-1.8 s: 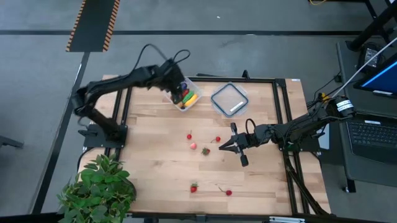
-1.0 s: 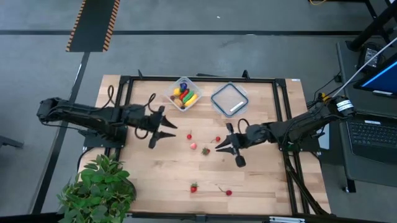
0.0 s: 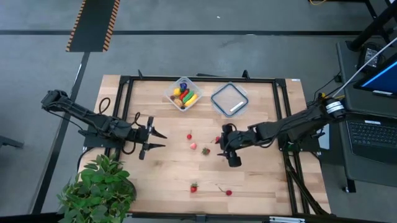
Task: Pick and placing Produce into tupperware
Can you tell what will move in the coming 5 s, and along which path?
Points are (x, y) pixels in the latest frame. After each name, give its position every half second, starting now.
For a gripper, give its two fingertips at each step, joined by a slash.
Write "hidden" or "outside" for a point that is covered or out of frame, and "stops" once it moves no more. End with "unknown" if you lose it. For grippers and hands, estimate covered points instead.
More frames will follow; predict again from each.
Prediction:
red cherry: (218, 139) hidden hidden hidden hidden hidden hidden hidden (221, 131) (225, 130) (233, 133)
robot's right gripper: (218, 155)/(216, 144) (219, 148)/(218, 138) (220, 144)/(219, 134) (219, 143)/(219, 133) (218, 145)/(218, 136) (217, 144)/(217, 136) (217, 144)/(217, 140) (213, 143)/(213, 139) (220, 133)/(220, 129) (223, 133)/(223, 128) (233, 136)/(232, 131)

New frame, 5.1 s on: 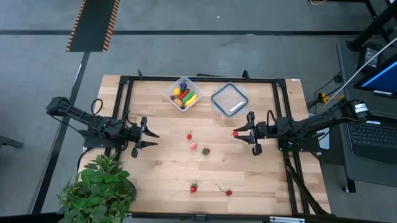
red cherry: (235, 133) (237, 129) (236, 121) (231, 123) (215, 117) (196, 108) (188, 102) (184, 99) (182, 99) (178, 98) (172, 97)
robot's right gripper: (234, 136)/(234, 132) (236, 131)/(236, 127) (235, 123)/(236, 119) (229, 125)/(230, 121) (213, 119)/(213, 115) (195, 111)/(195, 107) (188, 103)/(187, 99) (184, 103)/(183, 99) (183, 105)/(183, 102) stops

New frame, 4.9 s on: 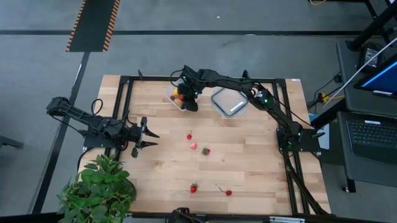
robot's left gripper: (160, 138)/(158, 144) (160, 138)/(158, 144) (160, 138)/(158, 144) (160, 138)/(158, 144) (160, 140)/(158, 145) (158, 144)/(156, 149) (155, 151)/(153, 156) (155, 151)/(152, 156) (154, 151)/(152, 156) (157, 144)/(155, 150) (163, 134)/(162, 140)
robot's right gripper: (183, 106)/(183, 103) (183, 106)/(183, 103) (182, 99)/(182, 99) (176, 112)/(176, 112) (170, 133)/(170, 132) (165, 140)/(165, 138) (174, 135)/(173, 133) (174, 139)/(173, 138) (202, 133)/(201, 132) (218, 139)/(217, 138) (219, 140)/(219, 138)

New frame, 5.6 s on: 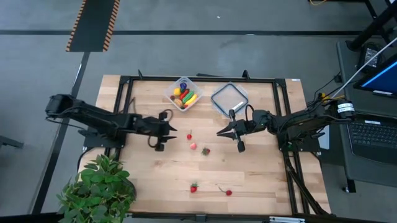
red cherry: (189, 136) hidden hidden hidden hidden hidden hidden hidden (148, 145) stops
robot's left gripper: (177, 131)/(177, 137) (188, 133)/(187, 139) (189, 133)/(188, 138) (190, 134)/(189, 140) (190, 134)/(189, 139) (190, 134)/(189, 139) (192, 135)/(191, 137) (190, 136)/(190, 137) (192, 135)/(192, 135) (171, 138)/(170, 141) (160, 136)/(159, 144)

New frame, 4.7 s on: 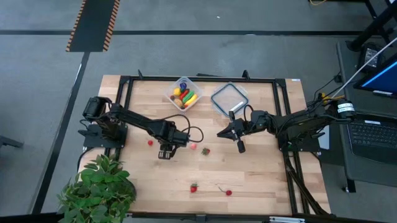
robot's left gripper: (170, 140)/(169, 145) (155, 135)/(155, 143) (153, 138)/(153, 146) (150, 137)/(151, 145) (144, 138)/(149, 143) (148, 141)/(153, 145) stops

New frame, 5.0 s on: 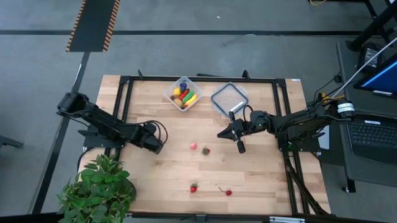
red cherry: hidden hidden hidden hidden (182, 135) (187, 131) (193, 127) (195, 125) (194, 119) (189, 108) (184, 98)
robot's left gripper: (148, 139)/(154, 143) (148, 140)/(154, 143) (149, 141)/(152, 143) (155, 143)/(157, 145) (180, 138)/(182, 141) (194, 125)/(195, 129) (198, 123)/(198, 127) (199, 125)/(198, 129) (198, 116)/(198, 121) (190, 105)/(191, 109) (185, 97)/(187, 100)

